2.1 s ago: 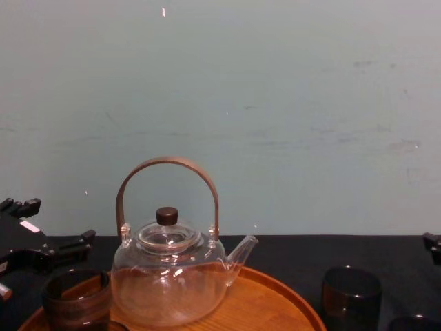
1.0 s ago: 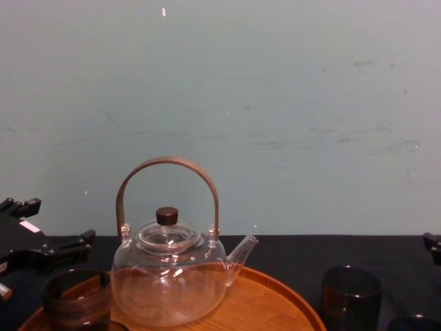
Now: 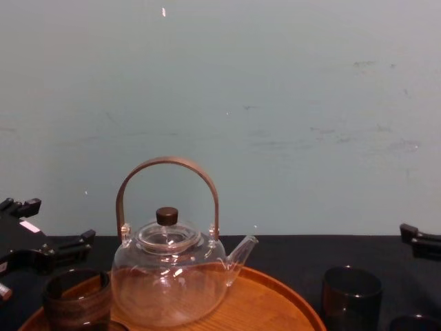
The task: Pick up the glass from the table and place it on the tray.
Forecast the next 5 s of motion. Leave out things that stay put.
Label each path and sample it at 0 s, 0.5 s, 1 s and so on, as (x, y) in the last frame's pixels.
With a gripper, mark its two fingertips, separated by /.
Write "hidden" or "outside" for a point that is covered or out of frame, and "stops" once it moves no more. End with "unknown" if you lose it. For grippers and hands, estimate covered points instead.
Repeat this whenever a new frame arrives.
right gripper: (403, 232)/(440, 194) (387, 236)/(436, 197) (372, 255)/(423, 210) (369, 282)/(422, 234) (377, 304)/(429, 255) (385, 325)/(437, 275) (402, 330)/(440, 288) outside outside outside outside

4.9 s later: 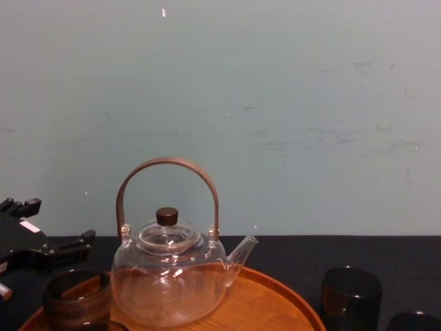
smoky glass cup: (417, 328) (417, 327) (411, 326) (409, 326) (398, 323) (351, 312) (296, 312) (249, 321) (220, 327) (211, 329) (209, 330)
right gripper: outside outside (382, 330)/(418, 330) (380, 330)/(415, 330) (367, 330)/(403, 323) (315, 330)/(356, 294) (259, 329)/(300, 292) (214, 330)/(254, 306) (189, 330)/(228, 321) (179, 330)/(217, 330) (177, 330)/(219, 328)

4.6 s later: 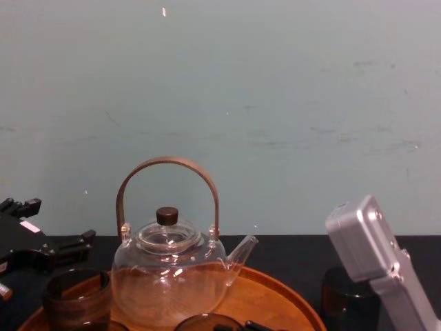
smoky glass cup: (351, 302) (351, 302) (351, 302) (351, 302) (351, 302) (351, 302) (347, 300) (342, 299) (337, 295) (332, 290) (331, 289)
right gripper: (178, 330)/(216, 330) (177, 330)/(219, 327) (176, 330)/(223, 323) (200, 310)/(248, 256) (291, 286)/(337, 244) (379, 307)/(429, 281) (358, 306)/(404, 280) (338, 306)/(380, 280) (329, 303)/(371, 278) (328, 300)/(371, 275) (339, 298)/(383, 274)

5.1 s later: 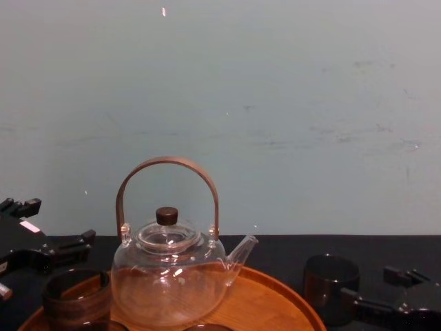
smoky glass cup: (209, 330) (209, 330) (209, 330) (209, 330) (209, 330) (208, 330) (207, 330) (205, 330) (198, 330) stops
smoky glass cup: (331, 289) (330, 289) (330, 288) (330, 288) (328, 286) (328, 286) (327, 287) (327, 283) (318, 265) (285, 265) (265, 283)
right gripper: (342, 297)/(386, 274) (330, 294)/(372, 273) (317, 292)/(358, 271) (306, 289)/(346, 269) (301, 286)/(340, 268) (302, 286)/(340, 268) (303, 285)/(340, 268) (303, 281)/(339, 263) (294, 264)/(330, 244) (260, 265)/(296, 239) (242, 284)/(276, 258)

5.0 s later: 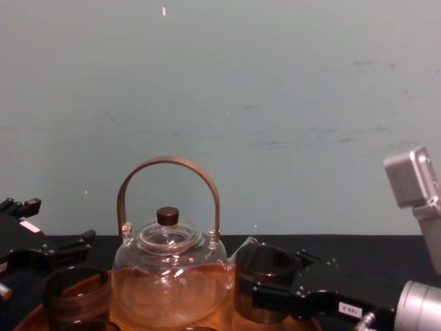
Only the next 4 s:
smoky glass cup: (265, 283) (264, 296) (263, 304) stops
right gripper: (242, 284)/(276, 258) (240, 297)/(274, 270) (238, 305)/(275, 277) (239, 302)/(278, 272) (246, 277)/(286, 246) (280, 242)/(321, 213) (342, 230)/(385, 205) (384, 240)/(419, 216) (416, 250)/(440, 224)

